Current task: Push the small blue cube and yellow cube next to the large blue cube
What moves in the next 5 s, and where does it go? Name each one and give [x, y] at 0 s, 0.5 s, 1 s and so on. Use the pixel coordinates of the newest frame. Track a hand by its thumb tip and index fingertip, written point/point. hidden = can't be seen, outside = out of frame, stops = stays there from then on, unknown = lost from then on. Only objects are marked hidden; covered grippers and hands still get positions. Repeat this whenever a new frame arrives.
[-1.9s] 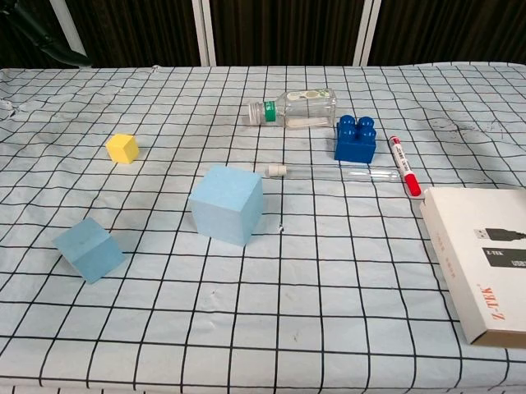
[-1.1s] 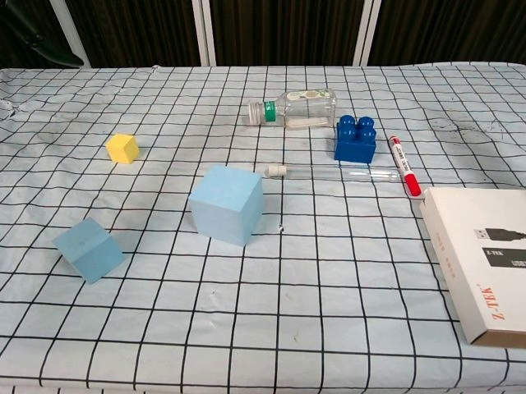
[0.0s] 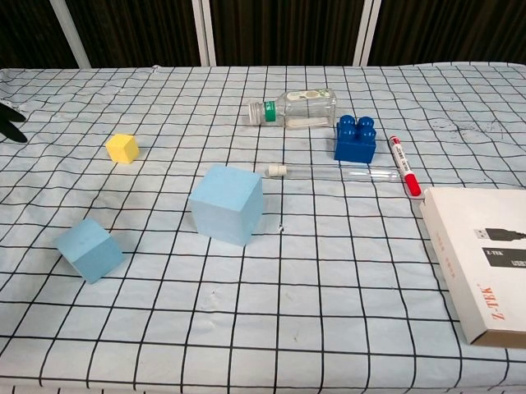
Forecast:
small light blue cube: [89, 250] [89, 250] [93, 245] [92, 213] [123, 185] [167, 179] [182, 193] [185, 194] [188, 192] [191, 194] [193, 199]
black and silver robot hand: [0, 205]/[25, 140] [57, 258]/[121, 199] [73, 261]/[112, 227] [75, 227]/[108, 193] [110, 197]/[137, 164] [158, 189]/[180, 158] [175, 204]/[196, 173] [180, 206]/[201, 174] [185, 204]/[203, 172] [189, 206]/[205, 172] [190, 213]/[209, 176]

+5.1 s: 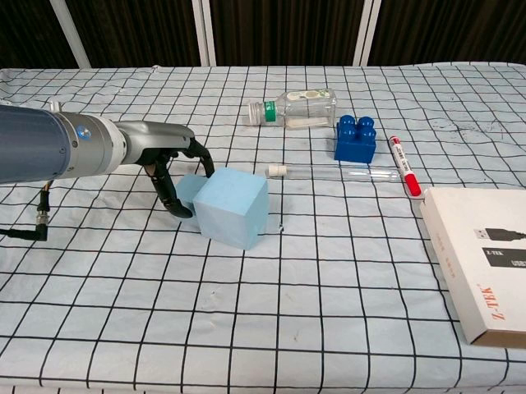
yellow cube: [122, 149] [122, 149] [122, 149] [122, 149] [122, 149] [122, 149] [122, 148] [131, 138] [150, 160] [155, 181] [166, 190]
black and silver robot hand: [191, 215]/[210, 177] [181, 209]/[212, 159] [114, 163]/[145, 116] [113, 150]/[134, 114] [124, 152]/[137, 127] [117, 152]/[127, 134] [117, 151]/[124, 135] [125, 140]/[133, 124] [140, 163]/[155, 144] [145, 183]/[159, 164] [159, 193]/[173, 174]

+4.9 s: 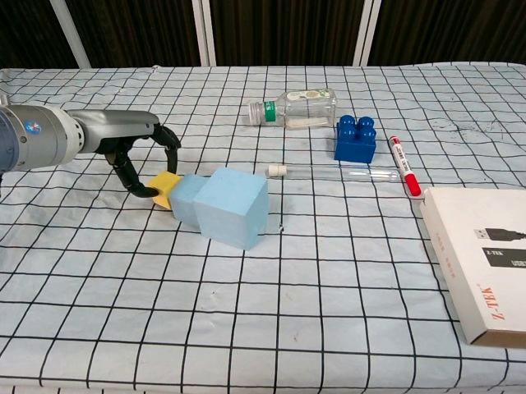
black and silver robot hand: [158, 193]/[172, 174] [164, 192]/[178, 173] [166, 194]/[181, 175] [167, 193]/[184, 173] [159, 192]/[182, 169] [135, 202]/[160, 178] [124, 211]/[150, 187] [135, 212]/[159, 185] [142, 212]/[166, 183] [135, 200]/[162, 173] [60, 159]/[104, 80]

